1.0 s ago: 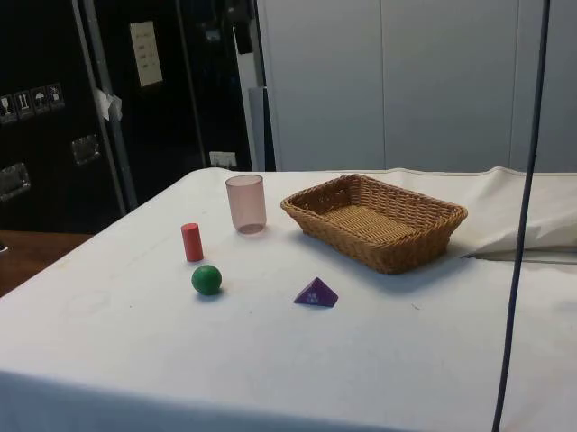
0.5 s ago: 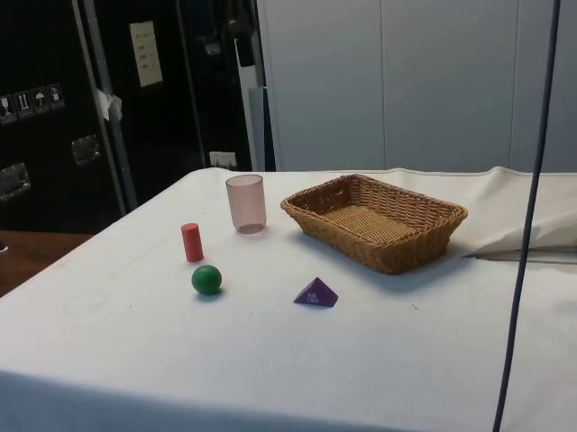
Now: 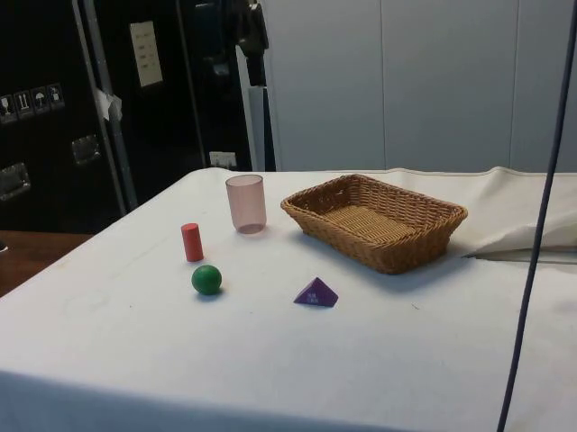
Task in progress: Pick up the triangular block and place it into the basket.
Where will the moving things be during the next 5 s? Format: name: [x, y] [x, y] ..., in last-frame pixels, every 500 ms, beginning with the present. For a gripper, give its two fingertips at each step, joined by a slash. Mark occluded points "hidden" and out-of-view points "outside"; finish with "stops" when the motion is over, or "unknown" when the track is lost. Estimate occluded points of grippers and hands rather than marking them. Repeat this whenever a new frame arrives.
purple triangular block: [316, 294] [316, 294] [316, 294] [316, 294] [316, 294] [316, 294] [316, 294] [316, 294] [315, 291] [310, 273] [307, 242]
black robot gripper: [225, 95]/[258, 85] [246, 126]/[274, 112] [277, 162]/[301, 144] [275, 197]/[299, 175] [270, 227]/[297, 202] [285, 255]/[311, 228] [297, 284]/[320, 255] [305, 299]/[325, 272] [315, 298]/[325, 281] [310, 281]/[319, 265] [306, 250]/[315, 236]

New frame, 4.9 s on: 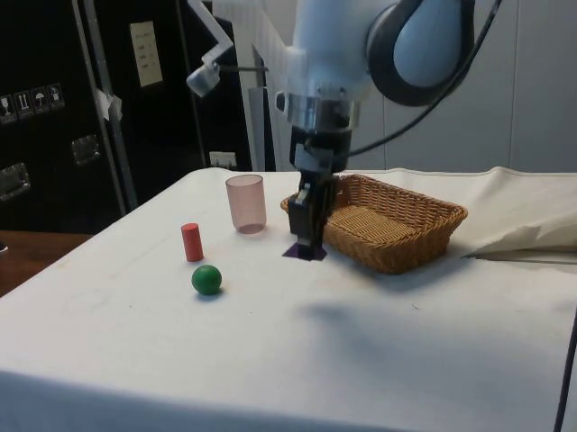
purple triangular block: [306, 249] [310, 214] [319, 191] [339, 186] [360, 190] [372, 197] [381, 203] [377, 207] [375, 215] [374, 222] [374, 222]
black robot gripper: [305, 257]/[314, 243] [310, 219]/[318, 208] [322, 196]/[329, 187] [341, 192]/[347, 183] [363, 196]/[368, 187] [375, 203]/[380, 194] [383, 209]/[389, 200] [379, 213]/[385, 203] [374, 215]/[384, 201] [366, 208]/[381, 188] [342, 191]/[358, 173]

